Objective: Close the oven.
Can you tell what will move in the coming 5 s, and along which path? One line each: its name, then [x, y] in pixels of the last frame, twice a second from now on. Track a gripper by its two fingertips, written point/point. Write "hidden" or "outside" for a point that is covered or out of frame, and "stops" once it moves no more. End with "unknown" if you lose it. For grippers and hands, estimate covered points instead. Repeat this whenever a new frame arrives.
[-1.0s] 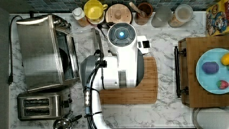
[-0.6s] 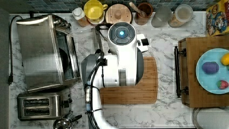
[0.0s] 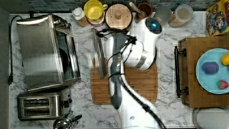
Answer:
gripper: [117, 56]/[114, 56] [119, 55]/[117, 54] [119, 46]/[117, 46] [113, 49]/[111, 49] [110, 53]/[108, 53] [108, 53]/[106, 54] [105, 53]/[103, 53] [105, 54]/[103, 54] [104, 54]/[102, 54] [102, 53]/[99, 53] [95, 52]/[92, 52]

